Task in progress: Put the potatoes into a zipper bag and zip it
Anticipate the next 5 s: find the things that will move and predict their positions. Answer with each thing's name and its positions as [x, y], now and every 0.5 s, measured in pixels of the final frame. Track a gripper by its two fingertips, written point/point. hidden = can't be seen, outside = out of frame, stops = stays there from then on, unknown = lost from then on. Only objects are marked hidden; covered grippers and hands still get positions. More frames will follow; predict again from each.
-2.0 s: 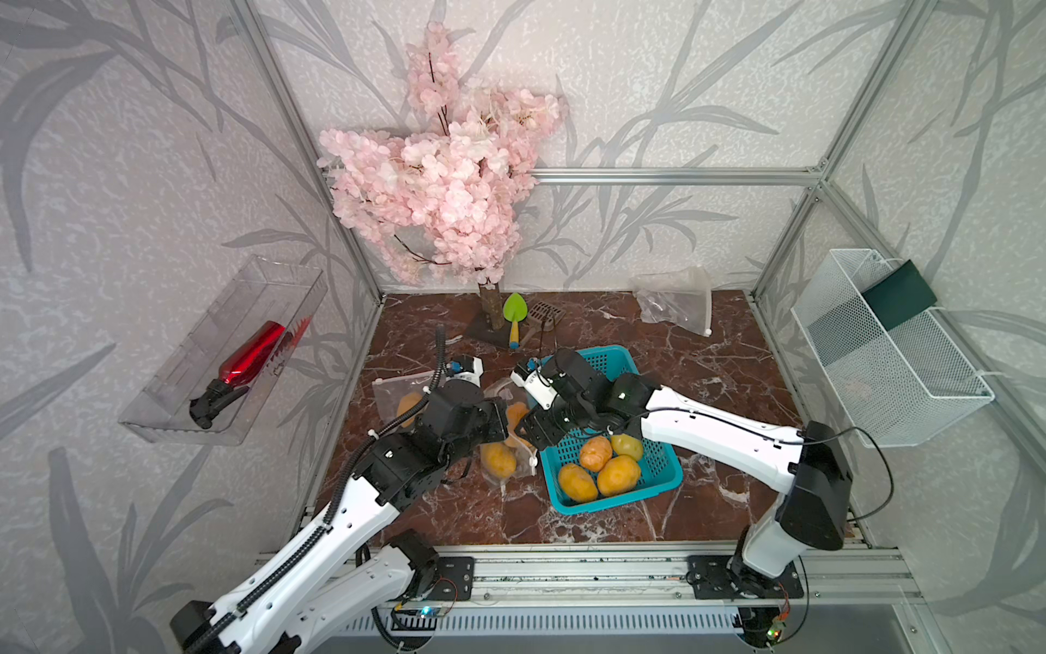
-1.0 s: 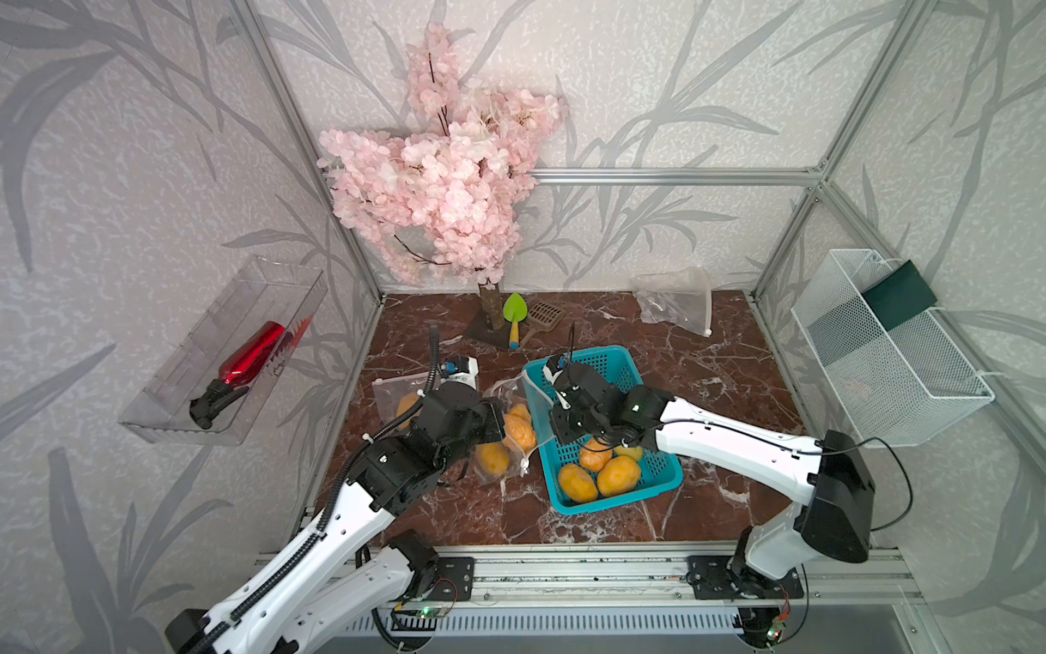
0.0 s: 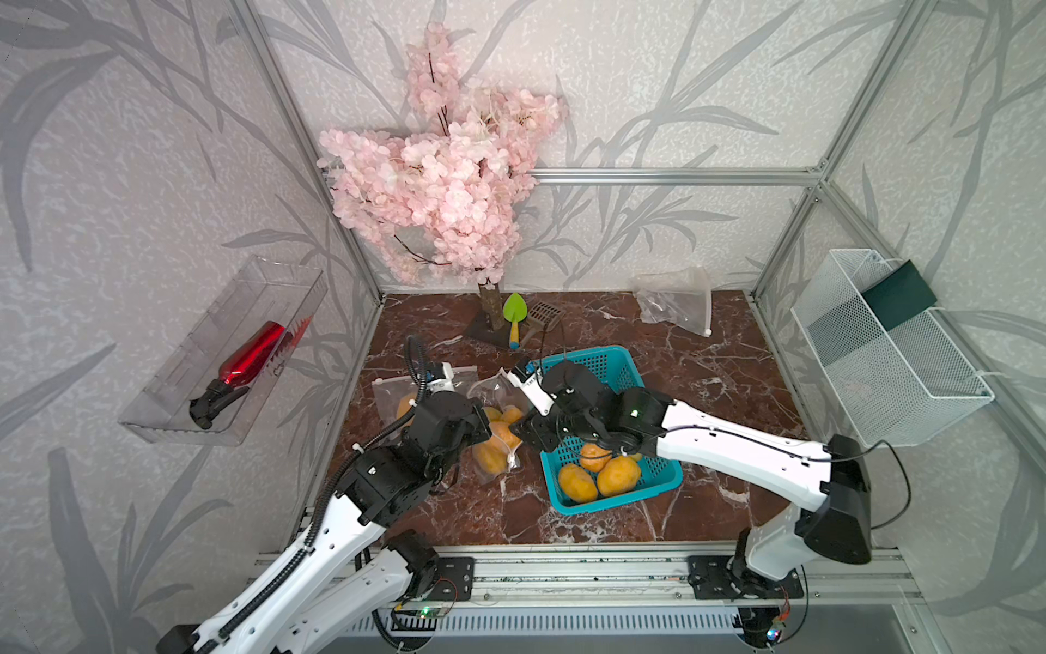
orange potato: [502, 435] [487, 438] [481, 440] [481, 440] [482, 438] [482, 440] [477, 443] [477, 443] [478, 443] [481, 446] [485, 451]
greenish-yellow potato: [510, 420] [503, 419] [499, 420] [498, 420] [497, 419] [497, 423] [497, 436] [495, 435] [496, 436] [498, 442] [501, 448]
robot's left gripper: [477, 403]/[478, 402] [457, 403]/[459, 402] [445, 406]/[446, 405] [448, 407]/[449, 407] [448, 408]/[450, 407] [451, 410]/[452, 409] [452, 408]/[453, 408] [452, 408]/[454, 407] [447, 414]/[459, 406] [458, 434]/[488, 407] [477, 444]/[502, 420]
robot's right gripper: [511, 428]/[534, 404] [529, 441]/[563, 412] [494, 478]/[514, 442] [486, 458]/[500, 435] [498, 444]/[500, 440] [501, 431]/[505, 425] [502, 442]/[511, 430] [504, 447]/[512, 436] [507, 441]/[508, 439] stops

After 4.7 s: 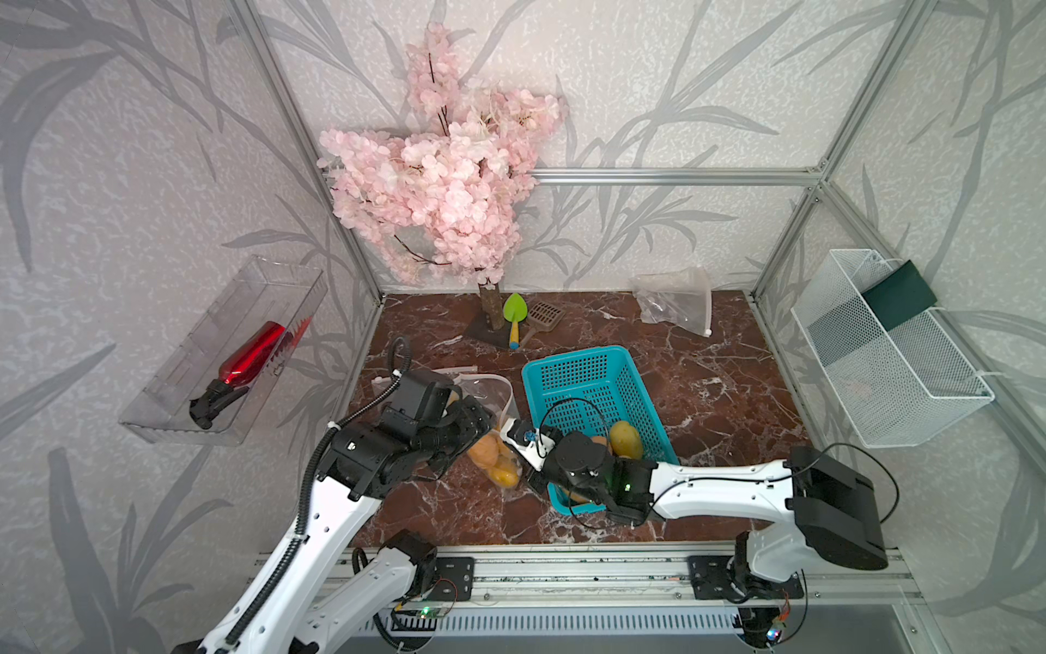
orange potato: [484, 450] [485, 453] [487, 455] [489, 455] [491, 457] [493, 458] [493, 458] [492, 456] [491, 453] [492, 457] [488, 422]
yellow potato: [502, 471] [503, 472] [505, 474] [507, 475] [509, 477] [513, 483] [516, 482] [518, 475] [520, 469] [521, 472] [513, 434]
greenish-yellow potato: [500, 446] [502, 449] [505, 453] [507, 454] [510, 455] [515, 457] [516, 454] [513, 447] [509, 439] [511, 440] [500, 406]
robot's left gripper: [466, 443]/[494, 416] [483, 443]/[507, 421] [495, 440]/[509, 428] [504, 440]/[512, 432] [505, 439]/[510, 435] [506, 436]/[509, 433] [507, 428]/[511, 426] [486, 411]/[490, 408] [464, 392]/[467, 389] [440, 381]/[443, 378] [428, 361]/[430, 357]
robot's right gripper: [505, 443]/[505, 441] [504, 443]/[505, 442] [504, 442]/[505, 440] [505, 440]/[506, 439] [506, 439]/[507, 438] [508, 442]/[509, 441] [519, 446]/[520, 445] [525, 453]/[526, 451] [531, 453]/[532, 451] [536, 454]/[537, 452] [526, 400]/[527, 399]

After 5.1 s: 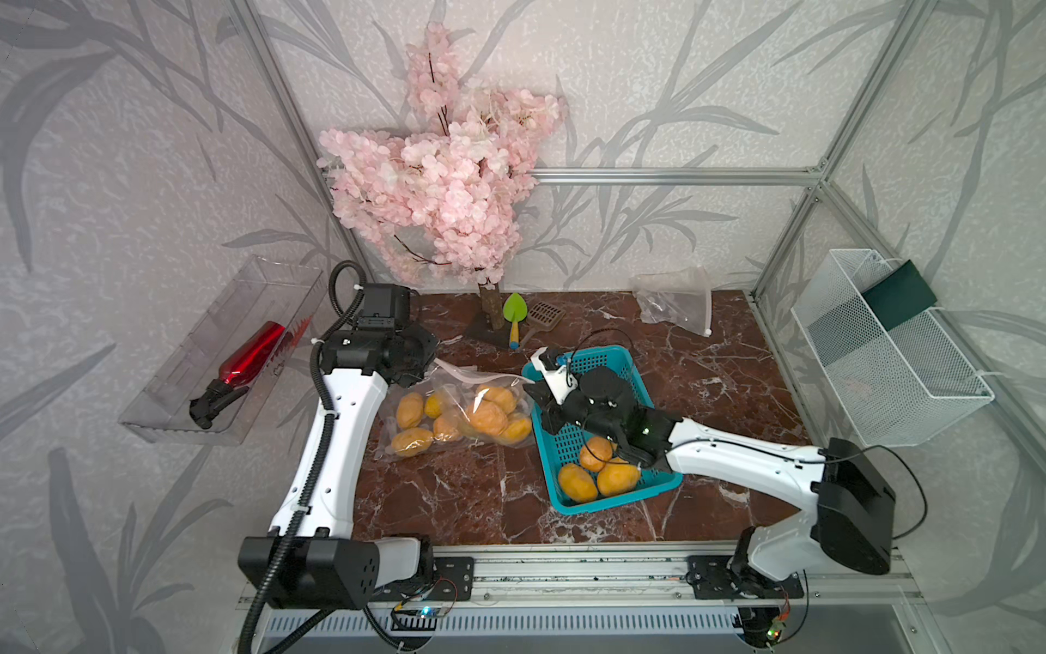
clear zipper bag: [485, 407] [484, 397] [489, 382] [494, 371] stops
clear dotted zipper bag: [675, 301] [675, 301] [675, 301] [675, 301] [675, 301] [675, 301] [675, 301] [676, 301] [684, 306] [644, 319] [549, 405]
orange potato: [487, 417] [487, 398] [495, 382] [501, 374] stops
yellow potato: [512, 428] [501, 420] [508, 406] [515, 397] stops
greenish-yellow potato: [499, 401] [476, 403] [478, 398] [485, 392] stops
robot's left gripper: [427, 356]/[429, 353] [442, 330]/[443, 327] [448, 331]/[449, 328] [437, 340]/[460, 307] [423, 402]/[452, 368] [385, 439]/[422, 407] [386, 439]/[423, 408] [383, 440]/[420, 408] [406, 432]/[439, 406] [436, 418]/[467, 395] [428, 414]/[458, 394]
robot's right gripper: [524, 388]/[525, 387] [508, 365]/[509, 364] [521, 340]/[531, 336] [582, 313]/[611, 310] [678, 311]/[702, 333] [691, 308]/[713, 332] [701, 316]/[716, 341] [697, 318]/[700, 325] [703, 313]/[704, 314] [647, 319]/[648, 319] [577, 413]/[578, 412]

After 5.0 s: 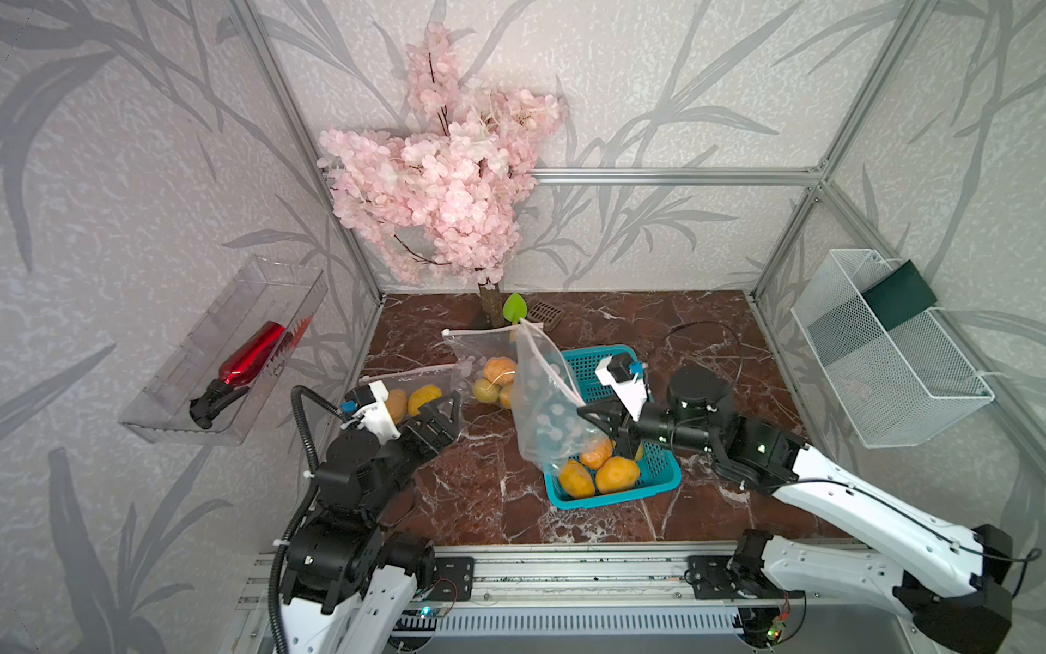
clear dotted zipper bag: [551, 404] [525, 426] [513, 425] [512, 424] [509, 421] [507, 420] [503, 422] stops
robot's left gripper: [428, 414]/[458, 394] [445, 409]/[472, 388] [460, 407]/[484, 384] [476, 411]/[499, 391] [477, 406]/[501, 387] [488, 403]/[498, 395] [493, 400]/[494, 399] [495, 402]/[496, 401] [492, 405]/[494, 404] stops
robot's right gripper: [580, 408]/[581, 406] [554, 433]/[555, 432] [538, 435]/[540, 434] [532, 432]/[533, 431] [530, 431]/[531, 430] [529, 431]/[530, 430] [515, 447]/[535, 426] [507, 423]/[529, 403] [510, 412]/[526, 399] [540, 409]/[542, 408] [540, 412]/[541, 411]

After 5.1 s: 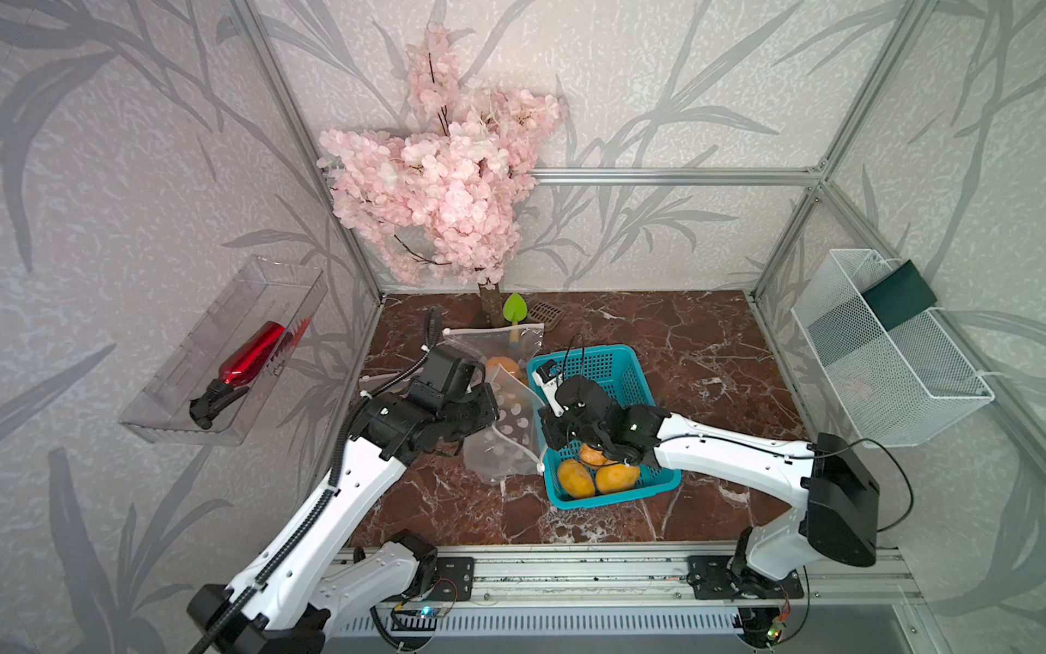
reddish-orange potato: [595, 453] [595, 453] [595, 453] [595, 453] [595, 453] [595, 453] [595, 453] [594, 445] [576, 434] [531, 435] [533, 422]
robot's left gripper: [493, 409]/[494, 409] [488, 412]/[490, 412] [483, 415]/[484, 414] [488, 413]/[490, 412] [489, 412]/[491, 412] [489, 413]/[491, 412] [490, 413]/[492, 413] [507, 412]/[509, 412] [524, 412]/[525, 412] stops
robot's right gripper: [540, 412]/[541, 412] [535, 426]/[557, 412] [565, 430]/[594, 414] [582, 432]/[615, 413] [582, 451]/[609, 433] [581, 455]/[610, 438] [580, 458]/[605, 444] [580, 451]/[605, 438] [574, 449]/[594, 433] [519, 447]/[537, 428] [519, 432]/[538, 419]

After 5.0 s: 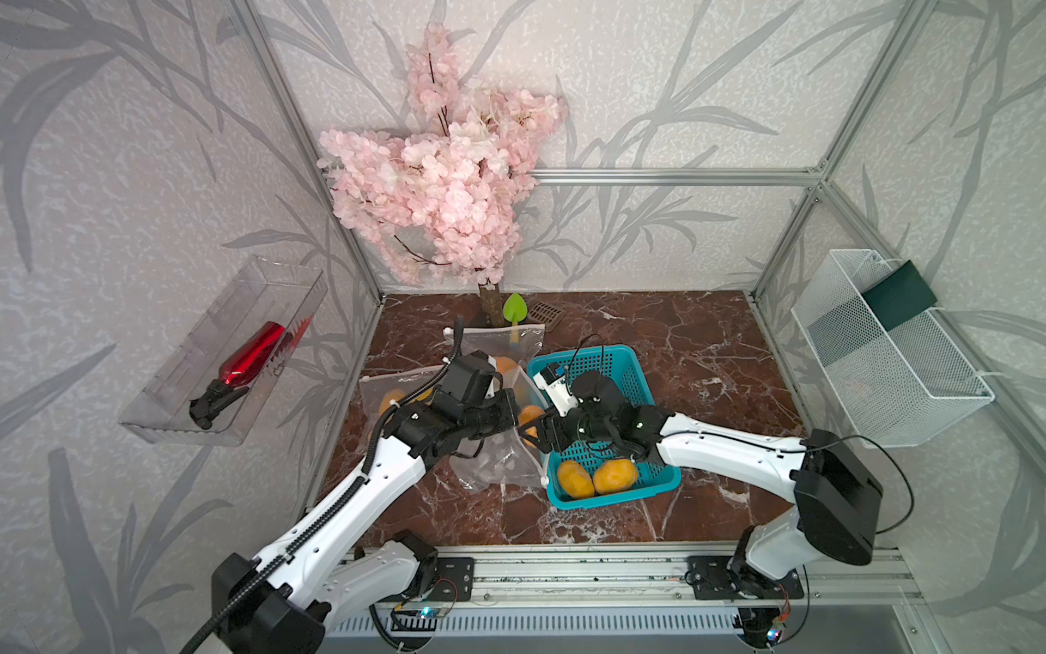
reddish-orange potato: [533, 422] [533, 422] [533, 419] [492, 450] [484, 456] stops
golden yellow potato: [575, 479] [575, 479] [575, 479] [575, 479] [575, 479] [575, 479] [575, 479] [580, 470] [584, 454] [558, 439] [521, 433]
robot's left gripper: [518, 410]/[520, 410] [516, 410]/[517, 410] [506, 407]/[507, 406] [503, 406]/[504, 405] [497, 407]/[498, 406] [495, 407]/[496, 406] [494, 408]/[495, 407] [494, 408]/[495, 407] [504, 413]/[505, 413] stops
robot's right gripper: [519, 432]/[538, 419] [520, 429]/[541, 418] [523, 431]/[549, 417] [528, 426]/[556, 409] [572, 442]/[602, 424] [568, 471]/[591, 454] [563, 487]/[587, 469] [569, 481]/[586, 472] [582, 460]/[598, 451] [550, 449]/[564, 433] [511, 446]/[527, 432]

